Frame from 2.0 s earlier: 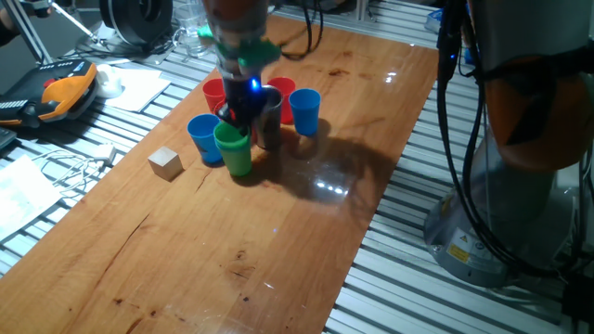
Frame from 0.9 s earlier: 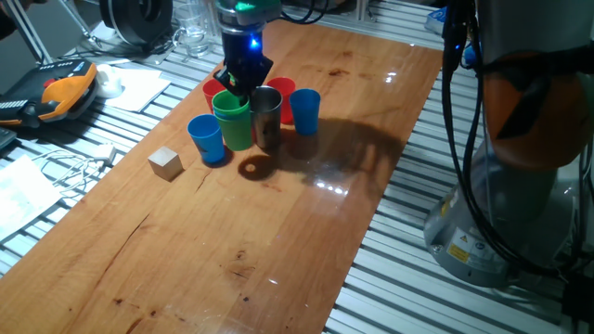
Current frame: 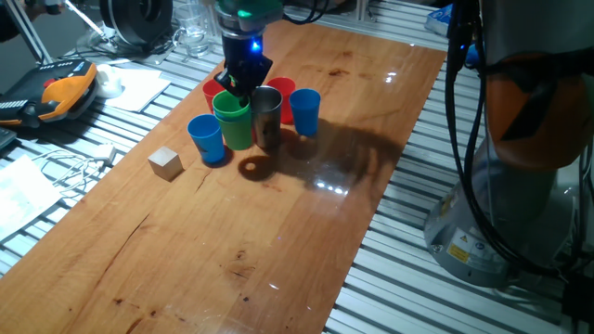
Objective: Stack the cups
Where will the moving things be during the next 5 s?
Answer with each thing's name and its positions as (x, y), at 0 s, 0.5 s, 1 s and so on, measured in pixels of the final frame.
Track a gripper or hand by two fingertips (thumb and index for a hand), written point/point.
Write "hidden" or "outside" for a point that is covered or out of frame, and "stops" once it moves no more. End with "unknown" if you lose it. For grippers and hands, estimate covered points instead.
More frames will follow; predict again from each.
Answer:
stack of green and blue cups: (234, 120) (231, 118) (224, 100) (213, 96) (208, 98) (207, 108) (205, 117) (204, 125) (205, 128) stops
human hand on the left: (54, 6)/(58, 11) (46, 1)/(50, 6) outside outside outside outside outside (43, 7)/(46, 13) (43, 5)/(46, 11) (43, 3)/(46, 8) outside
gripper: (244, 106)/(246, 105) (242, 103)/(244, 102) (234, 87)/(236, 86) (226, 85)/(228, 85) (221, 89)/(223, 89) (218, 103)/(221, 103) (216, 111)/(218, 111) (215, 111)/(219, 110) (212, 110)/(222, 108) (210, 97)/(222, 95) (211, 86)/(223, 84)

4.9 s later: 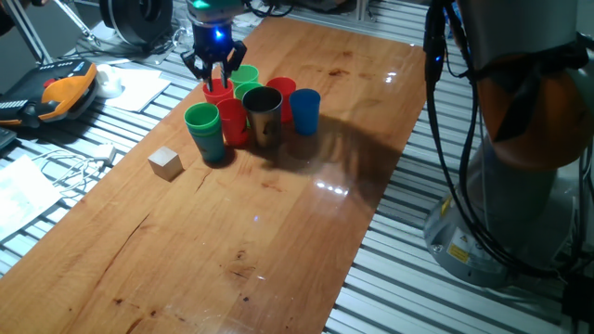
gripper: (211, 88)/(223, 85) (217, 76)/(229, 73) (224, 73)/(235, 69) (227, 72)/(230, 72) (228, 72)/(228, 72) (228, 71)/(228, 71) (233, 69)/(233, 69) (252, 65)/(261, 64) (263, 69)/(269, 68) (266, 68)/(266, 68) (272, 67)/(277, 66)

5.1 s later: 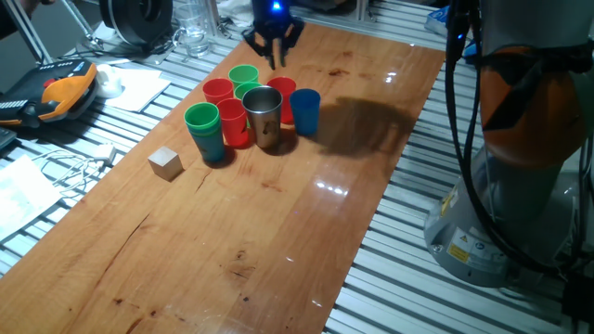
human hand on the left: (46, 0)/(52, 3) (52, 0)/(58, 3) (58, 0)/(65, 3) (60, 0)/(68, 3) (61, 0)/(69, 4) (65, 3)/(67, 8) (69, 6)/(65, 12) (72, 9)/(64, 16) (71, 6)/(72, 14) stops
gripper: (275, 67)/(283, 65) (281, 65)/(293, 63) (287, 69)/(299, 68) (289, 68)/(301, 69) (289, 68)/(301, 70) (288, 69)/(300, 72) (284, 70)/(301, 77) (286, 79)/(303, 87) (285, 84)/(302, 92) (286, 86)/(302, 94) (286, 91)/(303, 99)

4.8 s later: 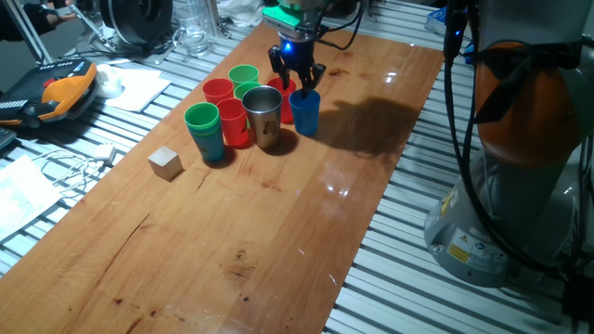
red plastic cup: (282, 99) (282, 99) (282, 99) (283, 97) (281, 87) (275, 70) (269, 60) (262, 49) (254, 38) stops
blue plastic cup: (305, 111) (305, 111) (305, 111) (307, 107) (305, 94) (301, 76) (294, 67) (286, 59) (277, 51) stops
human hand on the left: (71, 8)/(74, 17) (71, 6)/(75, 19) (72, 7)/(74, 20) (70, 5)/(72, 17) (64, 2)/(67, 12) (55, 0)/(58, 5) outside outside outside outside outside
gripper: (286, 89)/(303, 97) (286, 93)/(302, 101) (289, 98)/(300, 103) (293, 99)/(298, 101) (293, 90)/(295, 91) (286, 71)/(288, 72) (285, 52)/(287, 53) (273, 42)/(276, 43) (266, 41)/(268, 42) stops

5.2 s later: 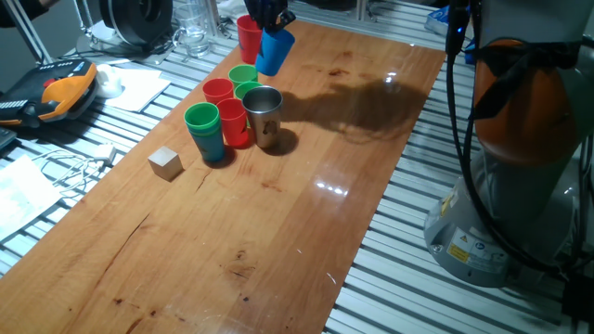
red plastic cup: (251, 39) (248, 37) (243, 40) (238, 46) (237, 52) (237, 55) (238, 56) (239, 59) stops
blue plastic cup: (274, 52) (269, 50) (262, 53) (257, 60) (255, 66) (255, 69) (256, 70) (257, 72) stops
human hand on the right: outside outside outside outside (261, 74)/(269, 86) (259, 74)/(265, 85) (267, 28)/(277, 39) (267, 24)/(277, 32) stops
gripper: (263, 41)/(265, 42) (259, 40)/(261, 41) (251, 43)/(253, 45) (247, 50)/(249, 51) (246, 56)/(248, 57) (246, 58)/(248, 59) (248, 58)/(250, 59) (248, 62)/(250, 63) stops

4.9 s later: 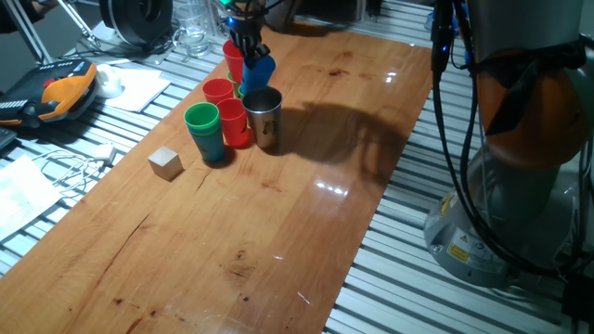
red plastic cup: (239, 63) (239, 64) (243, 84) stops
blue plastic cup: (256, 76) (256, 77) (252, 98) stops
human hand on the right: (265, 20)/(275, 29) (268, 32)/(278, 45) (255, 65)/(259, 76) outside outside outside outside outside outside outside outside
gripper: (248, 65)/(249, 66) (247, 65)/(249, 68) (244, 63)/(251, 69) (243, 60)/(251, 67) (236, 55)/(251, 65) (237, 57)/(246, 62) (243, 59)/(243, 59) stops

